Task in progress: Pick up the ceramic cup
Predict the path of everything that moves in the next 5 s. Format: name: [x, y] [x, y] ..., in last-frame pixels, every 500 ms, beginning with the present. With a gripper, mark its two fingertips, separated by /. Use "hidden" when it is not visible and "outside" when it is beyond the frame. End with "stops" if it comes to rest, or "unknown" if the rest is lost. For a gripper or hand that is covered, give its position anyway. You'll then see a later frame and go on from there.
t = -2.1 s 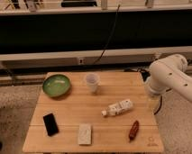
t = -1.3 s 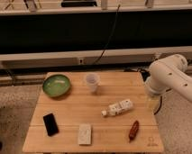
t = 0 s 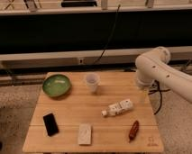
robot's right gripper: [140, 102]/[134, 82] [132, 97]/[125, 78] [128, 94]/[118, 77] [123, 93]/[113, 76] [119, 93]/[107, 78] [114, 93]/[101, 79] [111, 94]/[98, 82] [111, 94]/[97, 82] [110, 94]/[97, 82] [110, 93]/[96, 81] [109, 92]/[95, 81]

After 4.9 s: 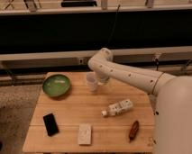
robot's right gripper: [110, 92]/[96, 81] [109, 92]/[95, 80] [108, 91]/[94, 80] [107, 91]/[93, 80] [106, 91]/[91, 80] [105, 91]/[91, 80] [104, 91]/[90, 81] stops

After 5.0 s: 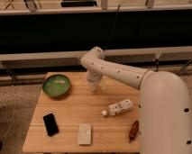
robot's right gripper: [104, 91]/[89, 81] [104, 91]/[89, 81] [104, 91]/[89, 81] [104, 91]/[89, 82] [104, 91]/[89, 82] [104, 91]/[89, 82] [104, 90]/[89, 82] [104, 90]/[90, 82] [103, 89]/[91, 82] [105, 90]/[90, 81] [102, 87]/[94, 83]

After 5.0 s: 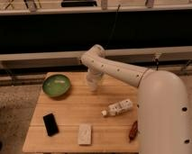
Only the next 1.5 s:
robot's right gripper: [102, 87]/[94, 83] [99, 83]/[97, 82] [99, 81]/[98, 81] [99, 80]/[97, 79]

